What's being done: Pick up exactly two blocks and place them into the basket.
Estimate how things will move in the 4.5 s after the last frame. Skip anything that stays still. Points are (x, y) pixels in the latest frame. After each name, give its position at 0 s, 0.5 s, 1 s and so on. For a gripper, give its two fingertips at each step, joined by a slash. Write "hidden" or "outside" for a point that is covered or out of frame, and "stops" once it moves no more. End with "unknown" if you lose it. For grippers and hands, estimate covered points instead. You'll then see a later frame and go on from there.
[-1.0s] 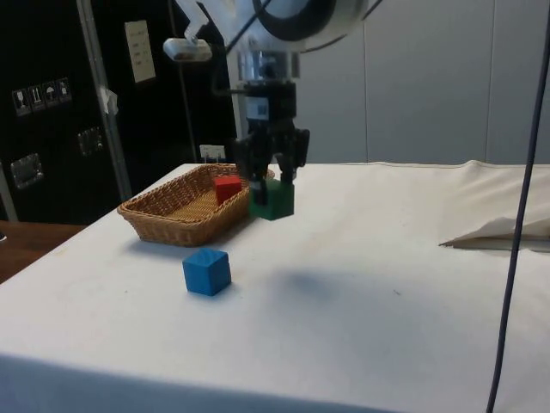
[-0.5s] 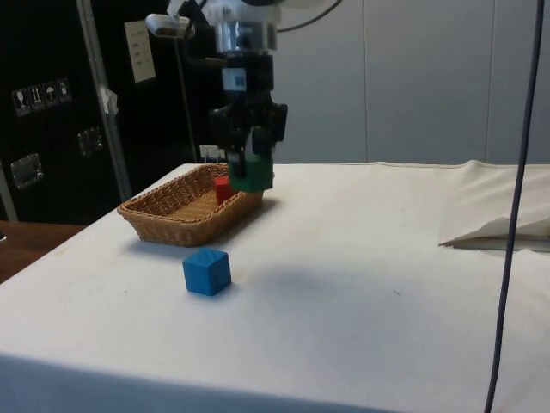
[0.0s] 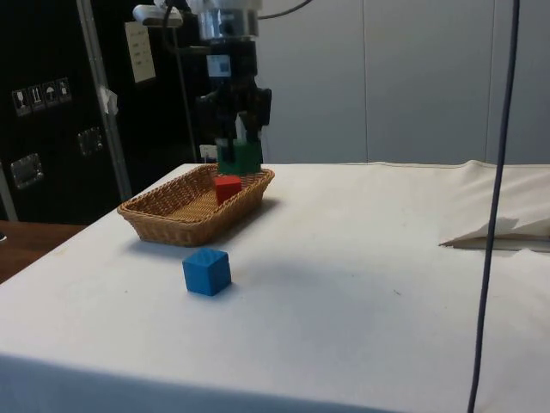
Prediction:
green block: (240, 157) (231, 152) (217, 156) (201, 179) (192, 194) (191, 203) stops
black robot gripper: (228, 161)/(253, 151) (218, 156)/(244, 146) (205, 162)/(230, 150) (189, 186)/(214, 173) (180, 202)/(205, 188) (177, 210)/(205, 195) (171, 206)/(211, 190) (170, 200)/(211, 184) (169, 187)/(212, 172) (168, 174)/(212, 161)

